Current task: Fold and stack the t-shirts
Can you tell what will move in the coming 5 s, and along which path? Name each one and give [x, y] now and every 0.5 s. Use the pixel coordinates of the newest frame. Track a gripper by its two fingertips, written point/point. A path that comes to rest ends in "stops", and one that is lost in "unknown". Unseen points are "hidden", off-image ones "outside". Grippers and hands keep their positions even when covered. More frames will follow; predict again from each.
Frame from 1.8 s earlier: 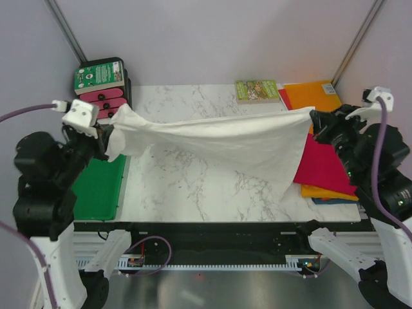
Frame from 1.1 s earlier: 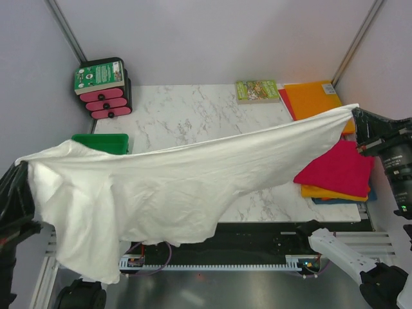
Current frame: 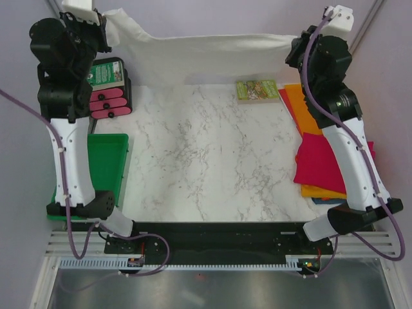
white t-shirt: [200, 58] [211, 107] [201, 169] [205, 140] [189, 137] [176, 147] [193, 139] [199, 71] [196, 101] [204, 120] [207, 119]
robot's left gripper: [105, 17]/[105, 17] [141, 134]/[141, 134] [143, 168]/[143, 168] [134, 144]/[134, 144] [79, 79]/[79, 79] [60, 103]/[60, 103] [134, 53]/[134, 53] [132, 22]/[132, 22] [123, 48]/[123, 48] [149, 143]/[149, 143] [150, 147]/[150, 147]
robot's right gripper: [296, 40]/[296, 40] [281, 136]/[281, 136] [280, 157]/[280, 157] [285, 135]/[285, 135] [325, 63]/[325, 63] [323, 67]/[323, 67] [276, 69]/[276, 69] [275, 39]/[275, 39] [289, 67]/[289, 67] [267, 130]/[267, 130] [268, 121]/[268, 121]

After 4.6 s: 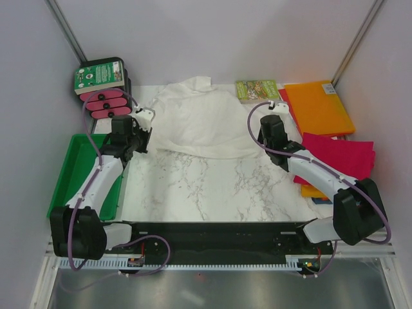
white t-shirt: [206, 122] [207, 119] [207, 121] [207, 127] [206, 135] [206, 141] [207, 144] [207, 145] [206, 142] [206, 139] [206, 139]
robot's left gripper: [148, 141]/[148, 141] [152, 136]/[152, 136] [153, 143]/[153, 143] [155, 168]/[155, 168] [152, 184]/[152, 184] [152, 187]/[152, 187] [153, 192]/[153, 192] [155, 165]/[155, 165] [160, 146]/[160, 146] [164, 138]/[164, 138] [165, 138]/[165, 138]
robot's right gripper: [265, 131]/[265, 131] [271, 104]/[271, 104] [269, 140]/[269, 140] [264, 162]/[264, 162] [280, 165]/[280, 165] [294, 174]/[294, 174] [298, 179]/[298, 179] [295, 177]/[295, 177] [296, 171]/[296, 171] [294, 162]/[294, 162] [289, 161]/[289, 161]

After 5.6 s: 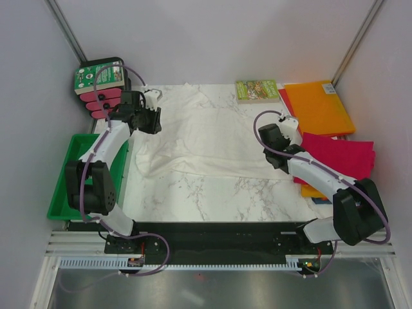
robot's left gripper: [157, 128]/[161, 129] [161, 156]/[161, 156] [161, 173]/[161, 173] [157, 186]/[158, 186] [162, 162]/[162, 162] [163, 166]/[163, 166] [164, 163]/[164, 163] [167, 142]/[167, 142] [148, 124]/[148, 124] [166, 156]/[166, 156] [165, 161]/[165, 161]
robot's right gripper: [273, 148]/[276, 149] [252, 161]/[252, 161] [250, 162]/[250, 162] [259, 170]/[260, 170] [251, 153]/[252, 153] [251, 153]/[251, 153] [250, 156]/[250, 156] [250, 161]/[250, 161] [251, 159]/[251, 159] [242, 155]/[242, 155] [246, 142]/[246, 142]

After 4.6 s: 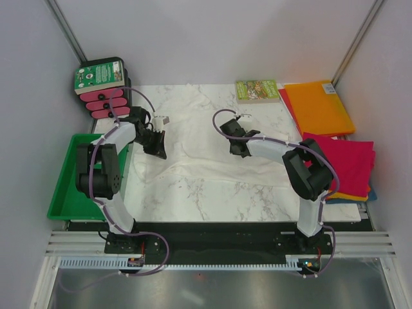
robot's left gripper: [166, 158]/[166, 158] [164, 164]/[164, 164] [163, 165]/[163, 165] [163, 141]/[163, 141] [164, 152]/[164, 152] [164, 157]/[164, 157] [164, 160]/[164, 160] [163, 154]/[163, 154] [157, 151]/[157, 151] [142, 148]/[142, 148] [165, 142]/[165, 142]
robot's right gripper: [241, 150]/[241, 150] [246, 140]/[246, 140] [244, 130]/[244, 130] [241, 117]/[244, 118] [218, 148]/[218, 148] [209, 158]/[209, 158] [209, 166]/[209, 166] [211, 171]/[211, 171] [215, 172]/[215, 172] [225, 174]/[228, 174] [213, 141]/[222, 141]

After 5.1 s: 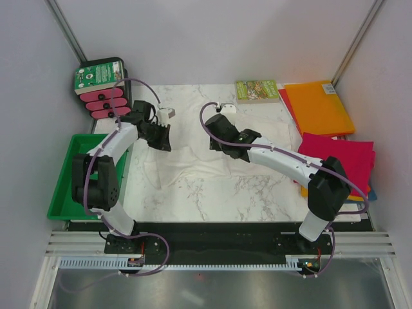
white t-shirt: [210, 140] [209, 140] [206, 141] [203, 142] [200, 143] [200, 146] [200, 150] [200, 153] stops
robot's left gripper: [169, 149]/[169, 149] [159, 161]/[159, 161] [146, 159]/[146, 159] [140, 161]/[140, 161] [138, 164]/[138, 164] [143, 150]/[143, 150] [145, 167]/[145, 167] [143, 178]/[143, 178] [144, 146]/[144, 146] [172, 109]/[172, 109] [177, 111]/[181, 113]
robot's right gripper: [214, 141]/[223, 141] [217, 145]/[226, 144] [227, 149]/[236, 149] [249, 148]/[257, 149] [248, 131]/[257, 132] [235, 131]/[242, 132] [237, 135]/[244, 136] [242, 143]/[249, 144] [241, 127]/[250, 128] [239, 117]/[248, 118] [236, 122]/[245, 123]

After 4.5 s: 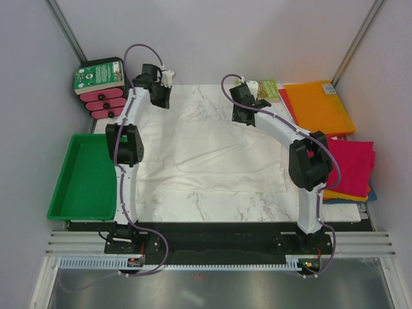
white t-shirt: [200, 153] [200, 154] [200, 155] [200, 155] [200, 157] [202, 165] [205, 175] stops
robot's left gripper: [169, 108]/[169, 108] [178, 110]/[182, 112] [170, 126]/[172, 127] [158, 131]/[162, 132] [157, 166]/[158, 167] [151, 199]/[153, 200] [150, 177]/[152, 178] [163, 159]/[165, 160] stops
robot's right gripper: [239, 117]/[248, 118] [236, 122]/[245, 123] [239, 133]/[248, 134] [239, 152]/[248, 153] [237, 161]/[245, 162] [240, 174]/[249, 175] [245, 158]/[256, 160] [262, 143]/[271, 146] [270, 149]/[279, 152] [274, 155]/[274, 155] [272, 150]/[272, 150]

